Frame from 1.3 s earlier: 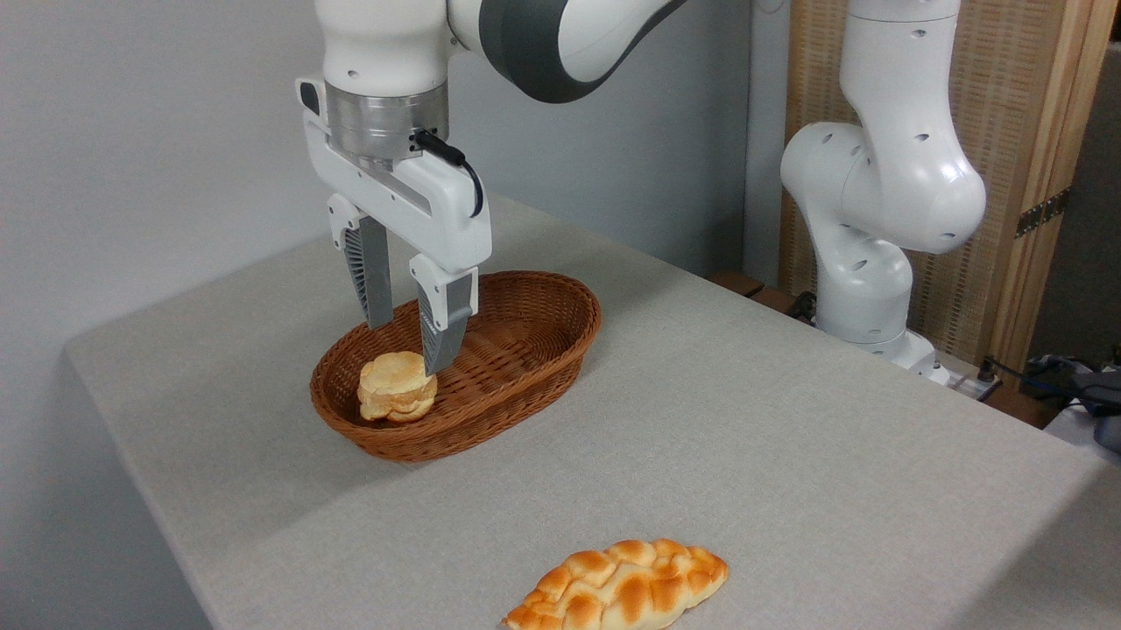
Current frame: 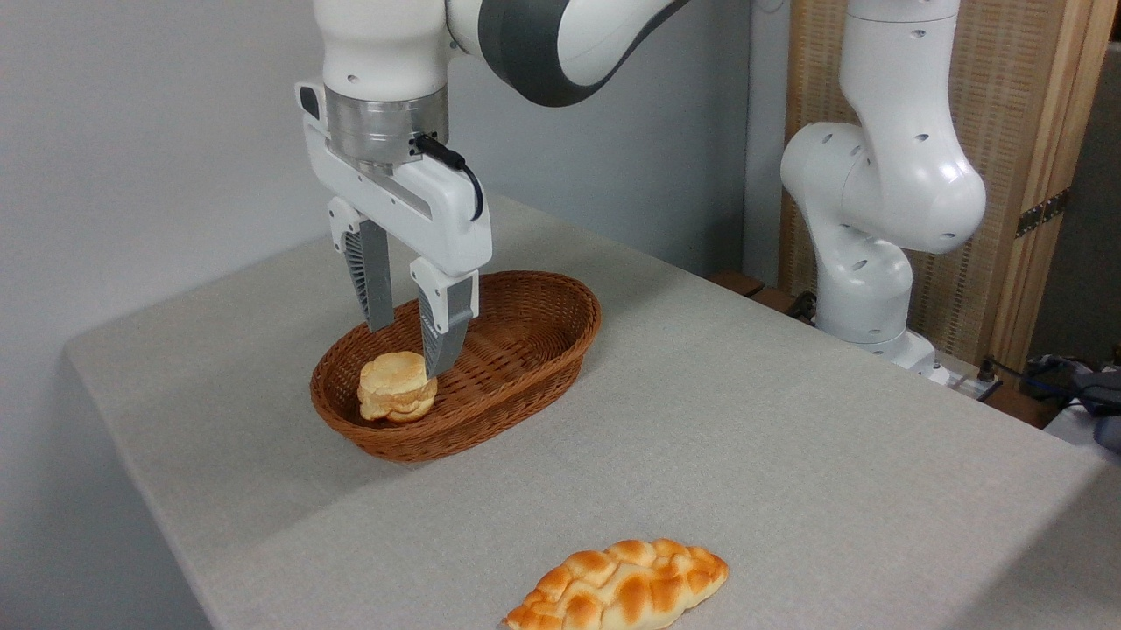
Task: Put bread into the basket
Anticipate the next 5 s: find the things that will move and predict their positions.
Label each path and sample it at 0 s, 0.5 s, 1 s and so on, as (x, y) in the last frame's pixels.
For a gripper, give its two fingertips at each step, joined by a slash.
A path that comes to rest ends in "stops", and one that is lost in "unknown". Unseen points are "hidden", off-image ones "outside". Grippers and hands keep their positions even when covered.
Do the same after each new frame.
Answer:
braided bread loaf: (617, 588) (617, 588) (617, 588) (617, 588) (617, 588) (617, 588) (615, 588) (609, 585) (534, 527) (477, 407) (429, 306)
robot gripper: (378, 327)/(436, 373) (457, 406)/(523, 463) (536, 485)/(609, 553) (556, 525)/(616, 601) (570, 560)/(621, 628) (575, 580)/(621, 628) (583, 595)/(609, 621) (580, 592)/(604, 618) (510, 520)/(527, 542) (454, 403)/(473, 422) (408, 304)/(428, 319)

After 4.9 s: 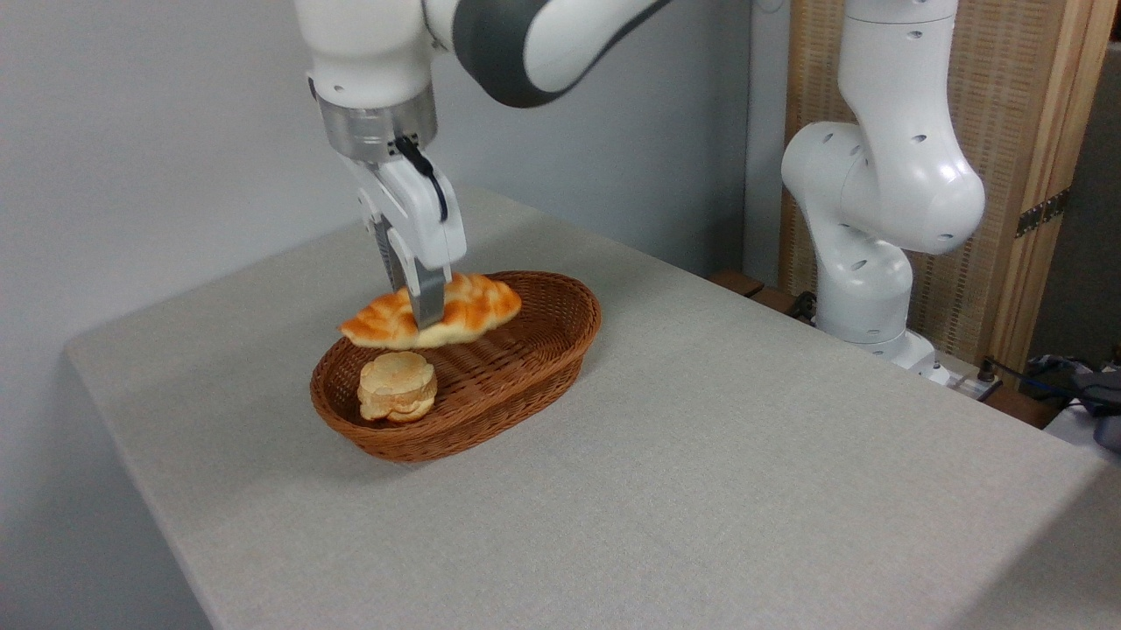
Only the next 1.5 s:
braided bread loaf: (431, 311) (420, 283) (428, 306) (434, 333)
robot gripper: (410, 310)/(429, 326) (401, 280)/(424, 294) (398, 283)/(433, 307) (394, 282)/(441, 319)

